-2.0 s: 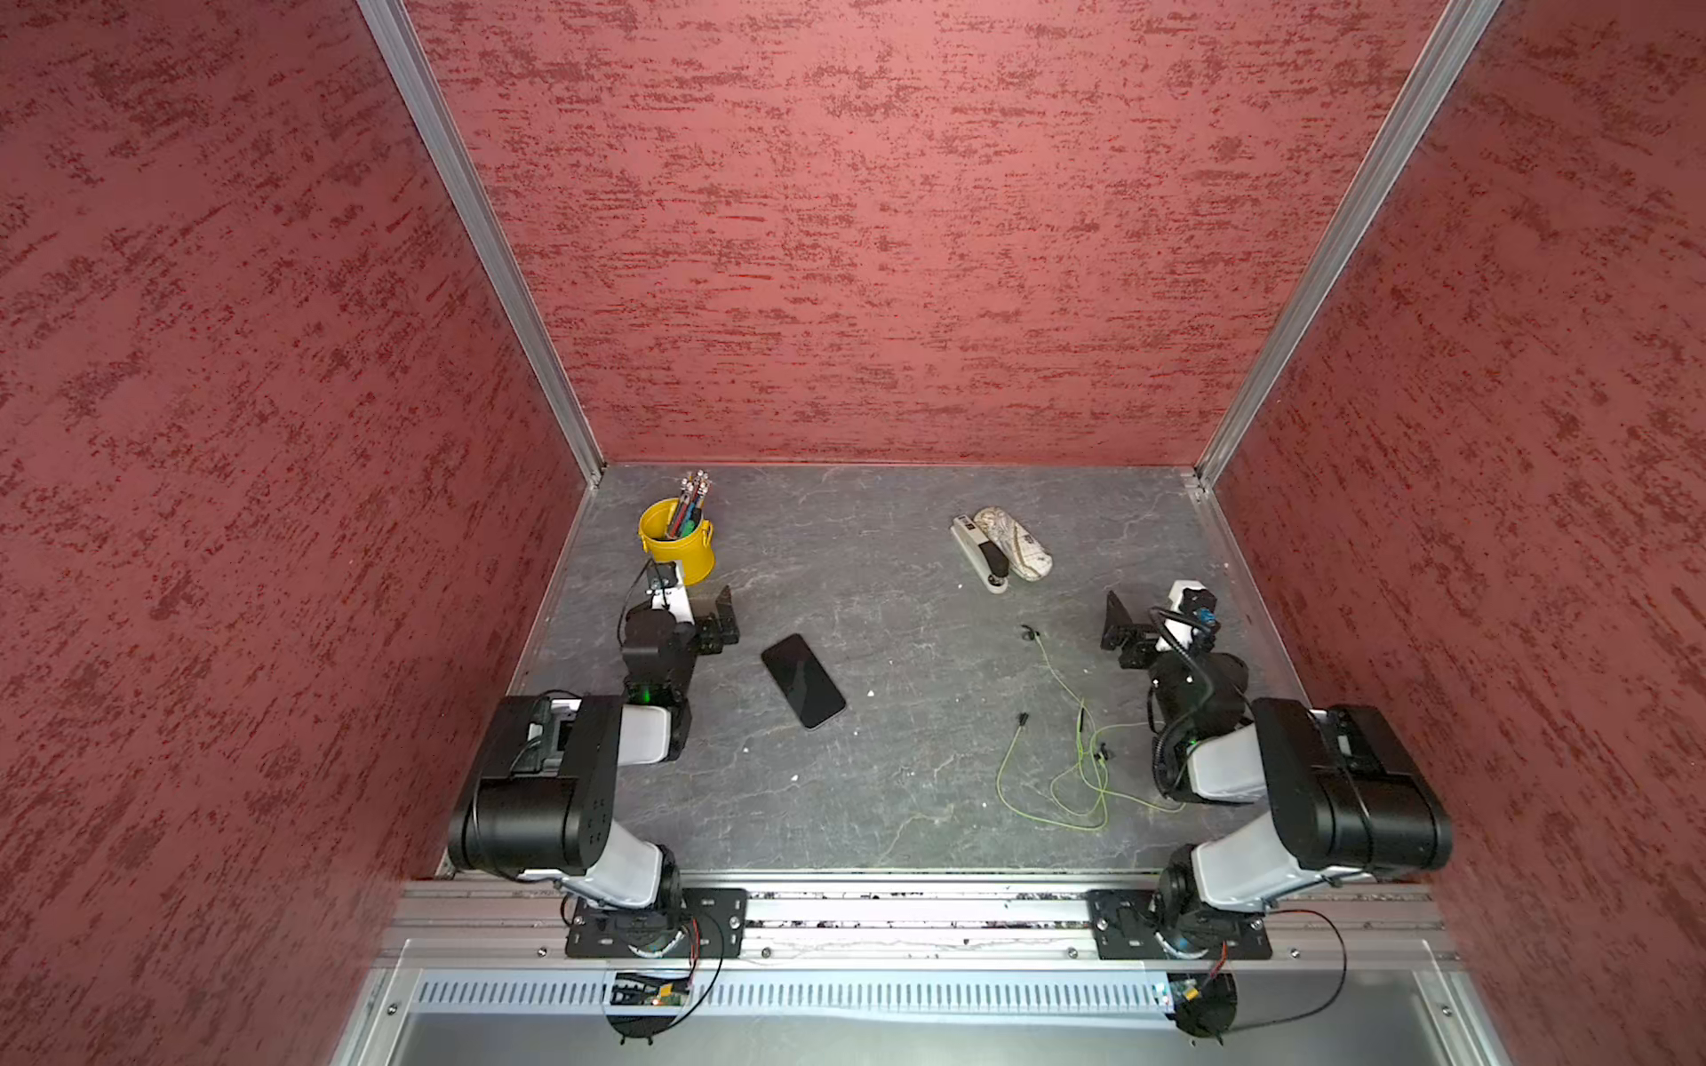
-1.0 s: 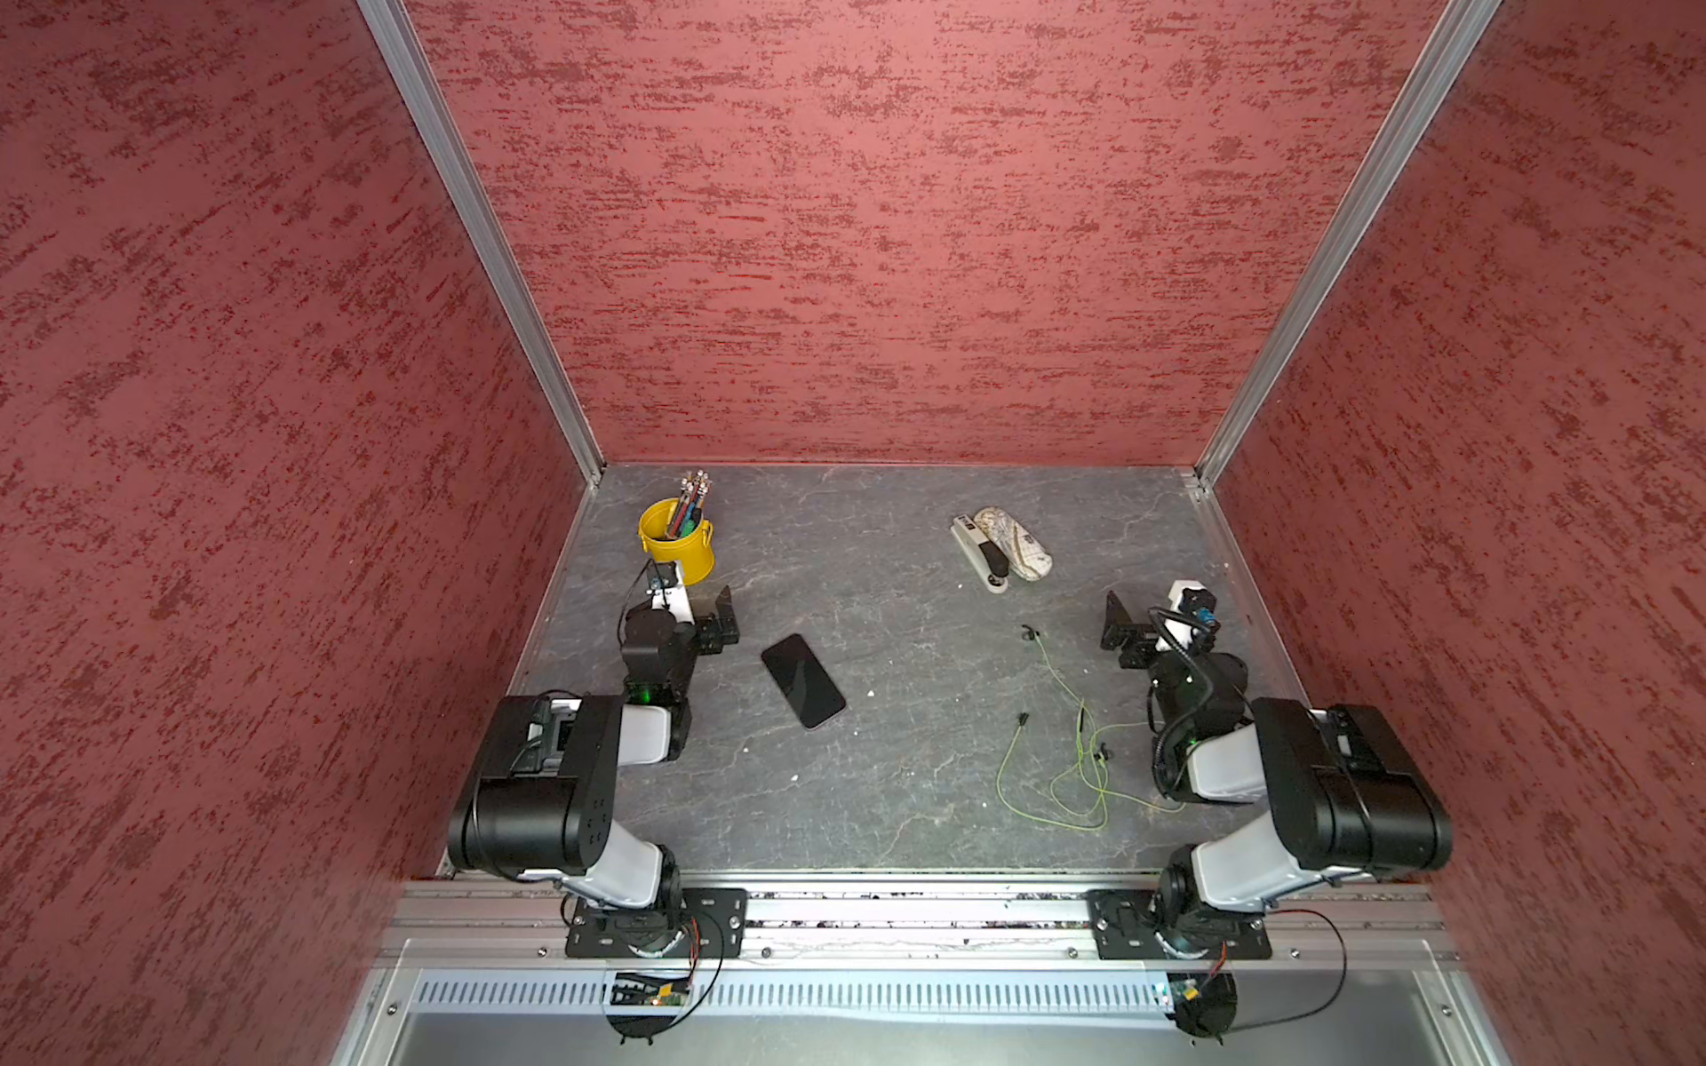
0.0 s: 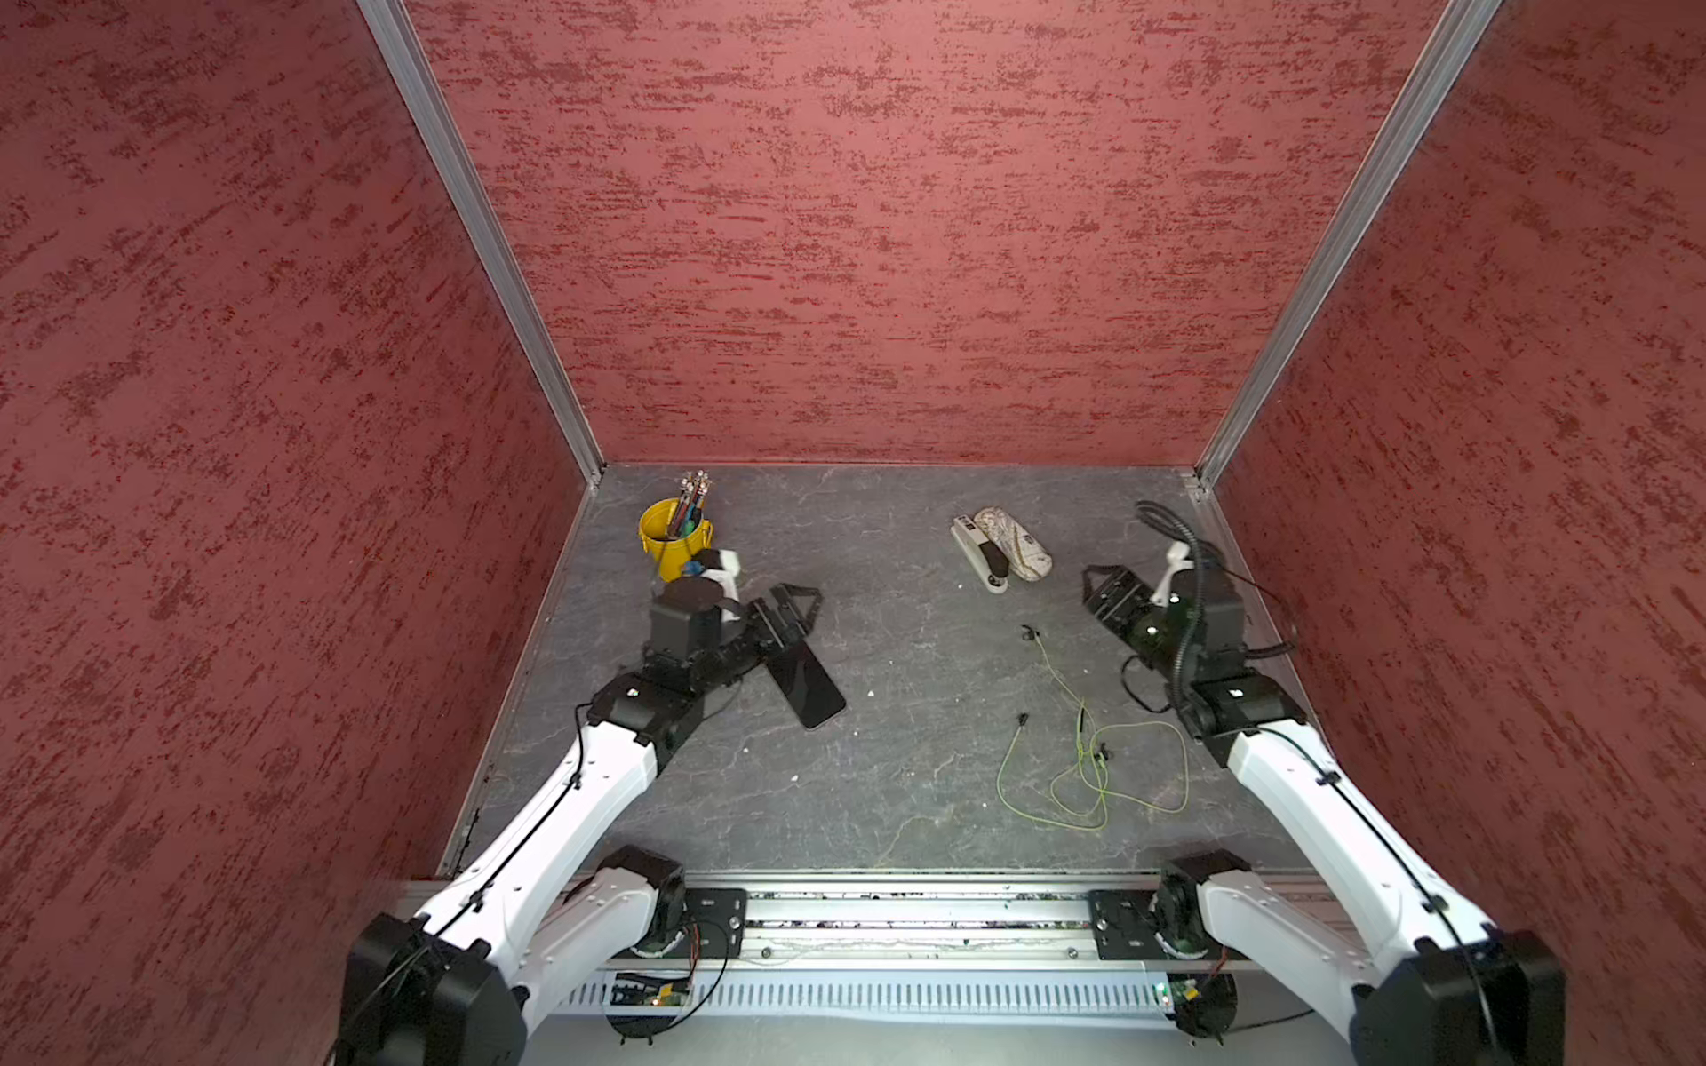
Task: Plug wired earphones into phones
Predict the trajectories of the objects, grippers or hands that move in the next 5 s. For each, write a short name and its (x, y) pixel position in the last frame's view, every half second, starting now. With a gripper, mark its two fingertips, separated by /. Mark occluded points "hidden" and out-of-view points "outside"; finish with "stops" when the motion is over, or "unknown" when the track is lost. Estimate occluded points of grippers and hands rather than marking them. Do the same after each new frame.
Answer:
robot's left gripper: (771, 624)/(816, 594) (787, 685)/(835, 656) (767, 700)/(817, 664) (756, 707)/(808, 668) (755, 709)/(807, 670) (757, 709)/(809, 670) (757, 711)/(810, 672) (757, 713)/(811, 674) (750, 708)/(808, 669) (760, 714)/(817, 678) (775, 705)/(830, 673)
robot's right gripper: (1085, 569)/(1120, 599) (1000, 688)/(1021, 706) (1008, 688)/(1024, 706) (1015, 705)/(1033, 721) (1010, 698)/(1027, 712) (1010, 705)/(1024, 718) (1011, 715)/(1019, 722) (1014, 716)/(1018, 720) (1000, 675)/(1004, 677) stops

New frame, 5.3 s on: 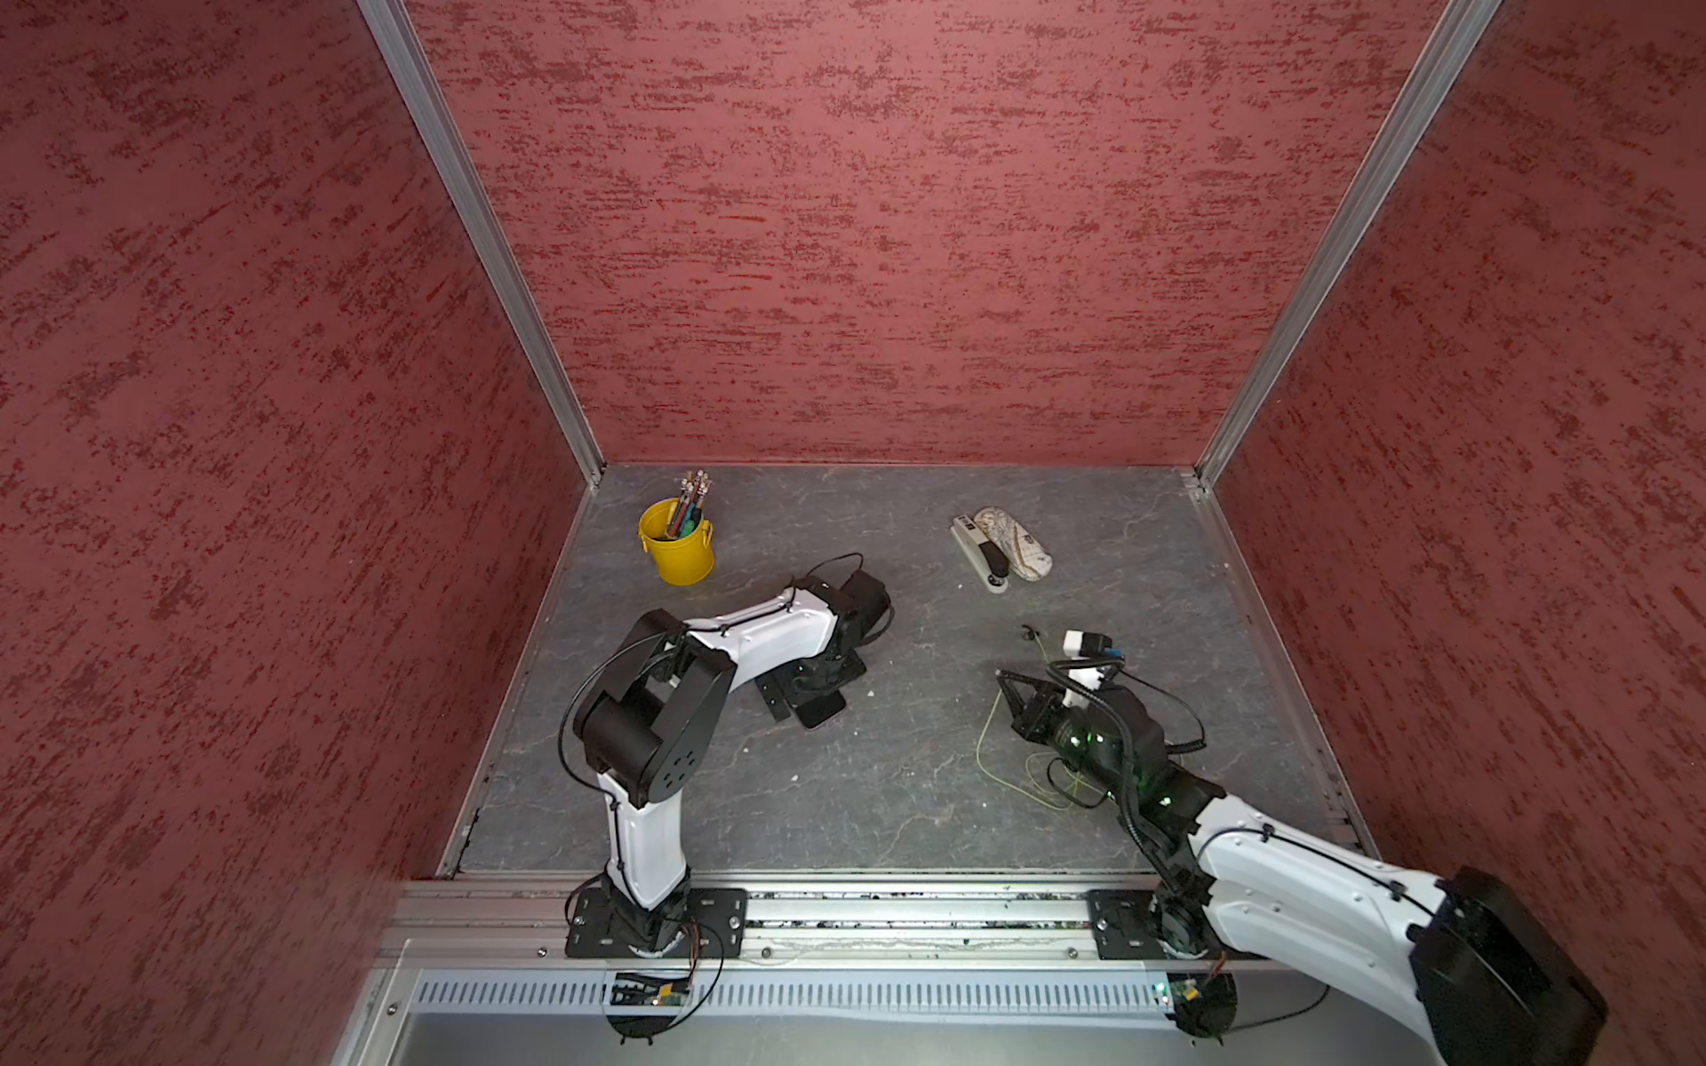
green wired earphones: (1064, 754) (1064, 754) (1055, 756) (1042, 755) (1031, 754) stops
robot's left gripper: (775, 707)/(830, 678) (792, 703)/(838, 678) (795, 710)/(835, 682) (799, 710)/(835, 680) (818, 714)/(846, 675) (832, 709)/(854, 666) (843, 708)/(864, 664) stops
robot's right gripper: (998, 677)/(1001, 677) (996, 681)/(999, 682) (972, 696)/(974, 697) (933, 705)/(935, 706) (907, 707)/(910, 708) (895, 708)/(897, 709) stops

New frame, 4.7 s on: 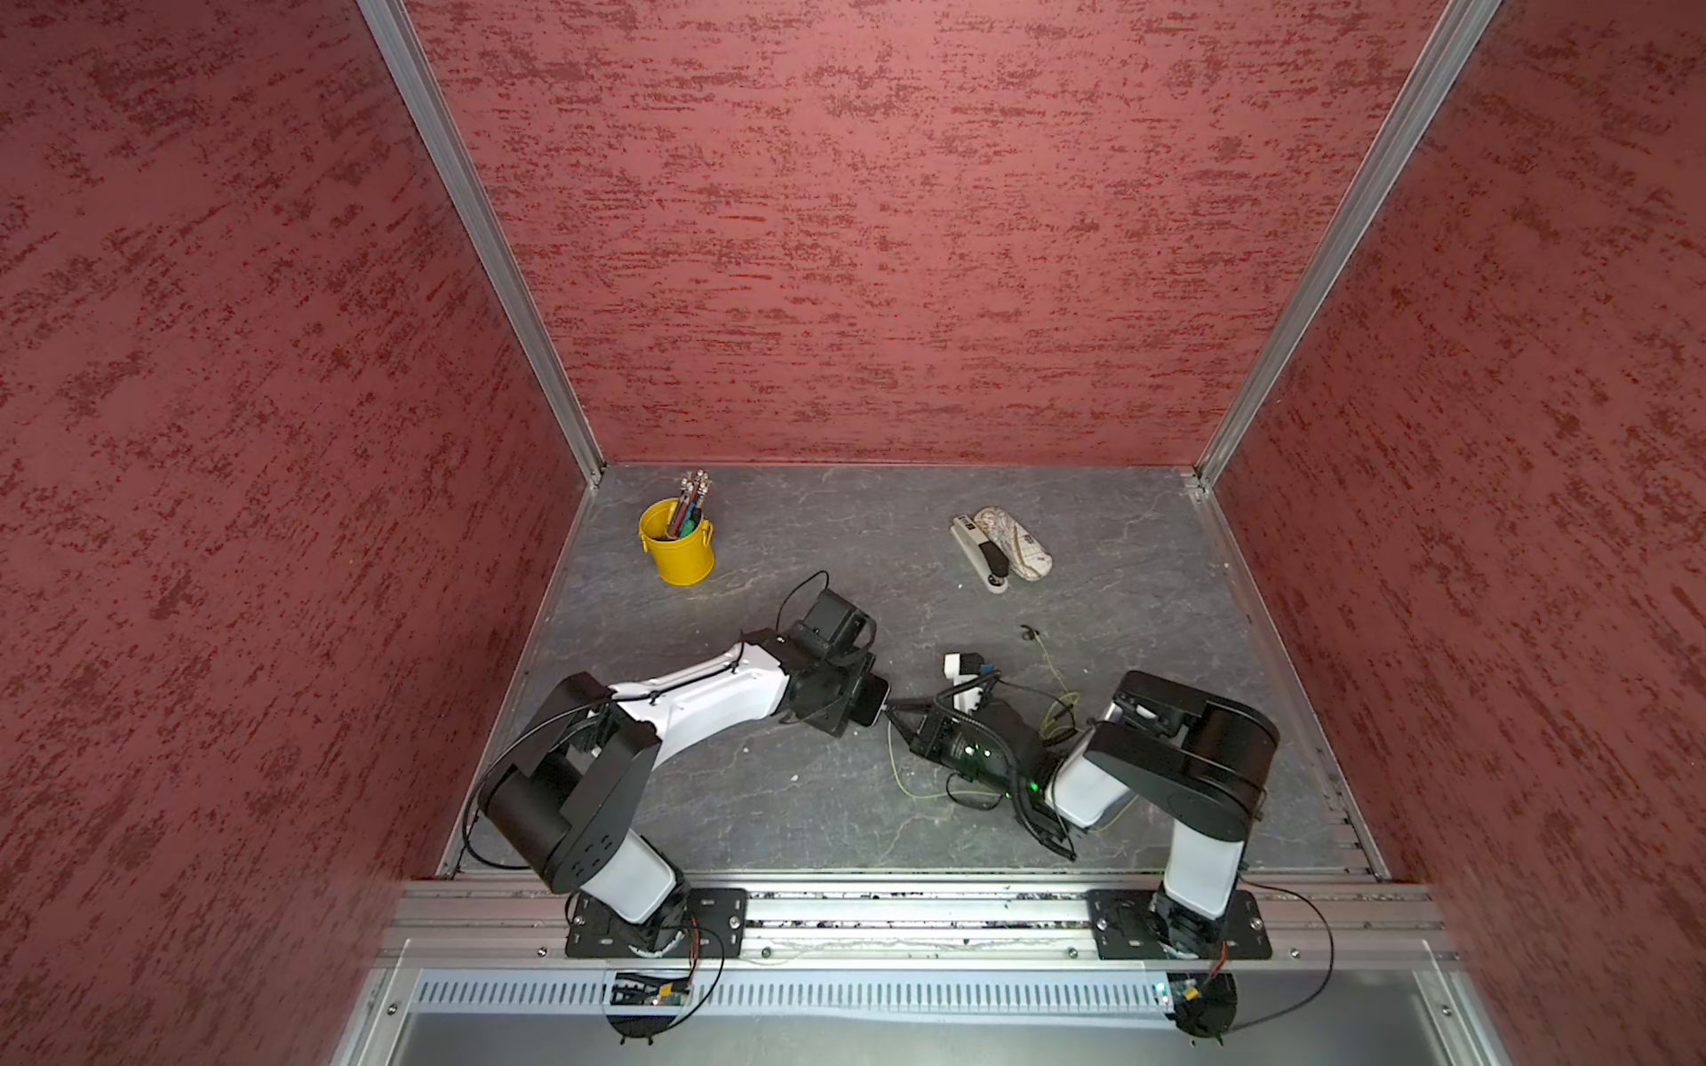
robot's left gripper: (847, 717)/(867, 672) (843, 715)/(861, 670) (844, 705)/(858, 658) (838, 718)/(853, 671) (822, 716)/(837, 671) (809, 722)/(831, 663) (748, 642)/(796, 590) (657, 637)/(719, 603) (664, 607)/(732, 597) stops
robot's right gripper: (889, 706)/(891, 708) (884, 700)/(887, 701) (877, 687)/(880, 688) (883, 690)/(891, 693) (896, 679)/(912, 683) (956, 645)/(984, 653) (1041, 600)/(1105, 613) (1147, 601)/(1225, 629) (1159, 611)/(1232, 642) (1123, 614)/(1193, 627) (1127, 593)/(1197, 608)

